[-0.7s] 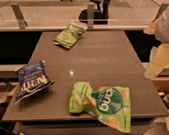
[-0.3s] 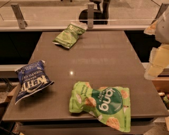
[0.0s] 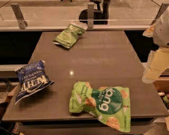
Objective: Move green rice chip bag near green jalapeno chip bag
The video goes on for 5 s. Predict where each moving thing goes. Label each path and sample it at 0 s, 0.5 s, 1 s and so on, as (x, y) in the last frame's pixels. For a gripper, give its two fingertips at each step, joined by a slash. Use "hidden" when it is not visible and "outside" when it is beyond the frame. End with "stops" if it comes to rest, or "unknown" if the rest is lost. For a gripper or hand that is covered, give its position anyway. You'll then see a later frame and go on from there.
green rice chip bag: (102, 105) (102, 105) (102, 105) (102, 105) (102, 105) (101, 105) (100, 104) (100, 103) (112, 94) (129, 81) (135, 62)
robot gripper with yellow fingers: (146, 81)/(143, 35) (135, 91)/(137, 43) (122, 103)/(131, 55) (110, 118)/(125, 68) (100, 126)/(115, 76) (93, 127)/(105, 81) (91, 122)/(99, 82) (91, 116)/(96, 85) (102, 103)/(106, 78) (118, 87)/(120, 65) (124, 70)/(126, 48)

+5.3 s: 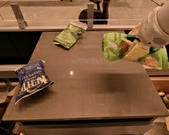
green rice chip bag: (135, 50) (129, 44) (122, 39) (114, 35) (106, 34) (101, 36) (95, 38) (91, 40) (90, 41) stops
robot gripper with yellow fingers: (126, 58)/(128, 37) (121, 52)/(124, 30) (114, 47)/(118, 26) (107, 44)/(110, 24) (101, 42)/(103, 24) (97, 43)/(99, 26) (93, 45)/(93, 29) (90, 47)/(88, 31) (89, 48)/(86, 33) stops

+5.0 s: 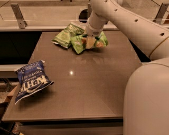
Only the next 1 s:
robot gripper with yellow fingers: (88, 49)/(85, 33) (88, 50)/(85, 32) (89, 55)/(84, 28)

